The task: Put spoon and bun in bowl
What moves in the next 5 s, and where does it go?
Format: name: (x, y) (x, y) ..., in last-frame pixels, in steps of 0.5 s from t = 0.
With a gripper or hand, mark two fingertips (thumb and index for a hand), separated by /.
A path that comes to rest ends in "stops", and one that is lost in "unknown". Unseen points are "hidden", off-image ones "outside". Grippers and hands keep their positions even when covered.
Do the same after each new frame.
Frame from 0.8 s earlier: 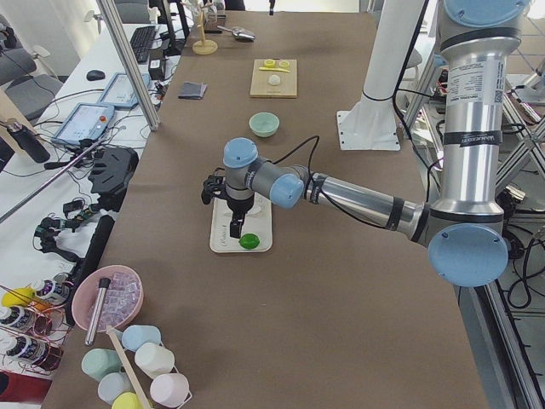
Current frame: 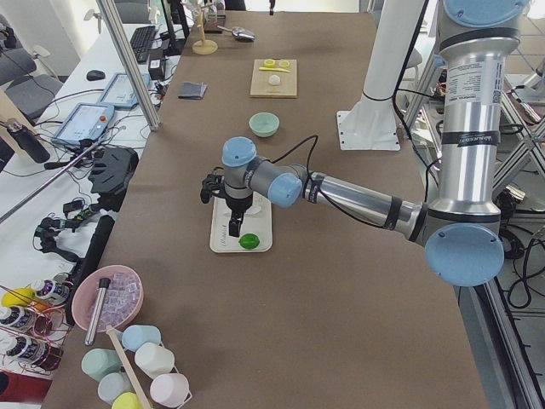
white spoon: (244, 211) (244, 211) (244, 211) (244, 211) (244, 211) (244, 211) (244, 210) (243, 177) (245, 146) (250, 131) (256, 117)
left gripper: (233, 237)/(235, 235) (228, 224)/(230, 222) (225, 215)/(226, 213) (228, 215)/(229, 213) (230, 216)/(231, 213) (232, 216)/(233, 213) (232, 213)/(233, 211) (233, 180)/(234, 178) (237, 148)/(238, 147) (244, 133)/(244, 131) (250, 119)/(251, 117)
right gripper: (271, 15)/(272, 14) (269, 16)/(270, 15) (267, 19)/(268, 18) (266, 29)/(267, 29) (265, 40)/(266, 39) (264, 48)/(265, 47) (264, 48)/(265, 47) (265, 52)/(266, 51) (267, 57)/(268, 56) (271, 63)/(272, 62) (274, 70)/(275, 68)
human hand on the left: outside outside (67, 76)/(65, 82) (60, 73)/(59, 79) (53, 69)/(53, 75) (47, 65)/(49, 72) (48, 63)/(49, 70) (73, 67)/(76, 74) (94, 70)/(98, 77) stops
human hand on the right: outside outside outside outside outside (39, 39)/(40, 44) (44, 32)/(46, 38) (59, 27)/(62, 32) (77, 26)/(81, 30) (95, 32)/(100, 33) (112, 37)/(118, 35)

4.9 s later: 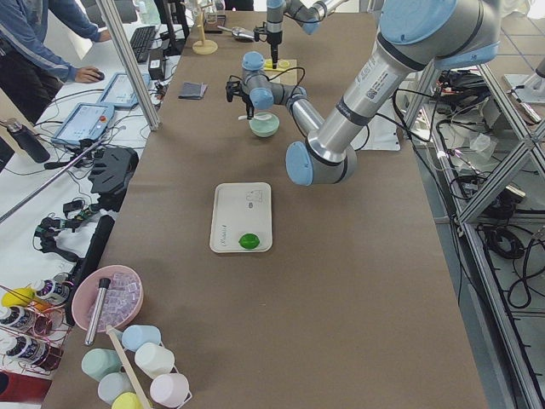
white bun: (274, 80) hidden hidden hidden hidden hidden (267, 112) (266, 115) (266, 118) (267, 121) (267, 124)
left gripper: (250, 119)/(250, 118) (253, 118)/(254, 116) (251, 119)/(253, 117) (249, 120)/(250, 118) (246, 123)/(247, 120) (239, 145)/(240, 143) (231, 167)/(233, 165) (230, 173)/(232, 171) (231, 191)/(233, 189) (233, 236)/(235, 234) (236, 277)/(238, 276)
right gripper: (274, 69)/(275, 67) (276, 78)/(277, 76) (275, 79)/(276, 77) (274, 79)/(275, 77) (273, 80)/(274, 77) (270, 95)/(271, 92) (266, 109)/(267, 106) (265, 114)/(266, 110) (265, 100)/(265, 97) (266, 62)/(267, 60) (268, 26)/(269, 26)
human hand on the right: (112, 37)/(118, 35) (112, 37)/(118, 35) (112, 37)/(118, 35) (112, 37)/(118, 35) (112, 37)/(118, 35) (112, 37)/(118, 35) (112, 37)/(118, 35) (122, 30)/(128, 29) (131, 26)/(138, 25) (135, 30)/(144, 29) (139, 34)/(149, 31)

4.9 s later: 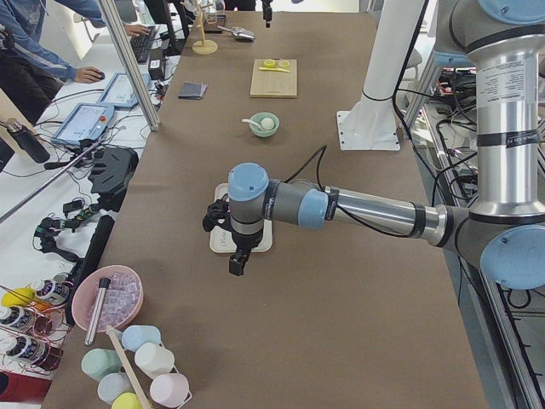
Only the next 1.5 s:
left gripper: (235, 275)/(238, 273) (243, 293)/(245, 291) (247, 302)/(249, 300) (248, 303)/(250, 301)

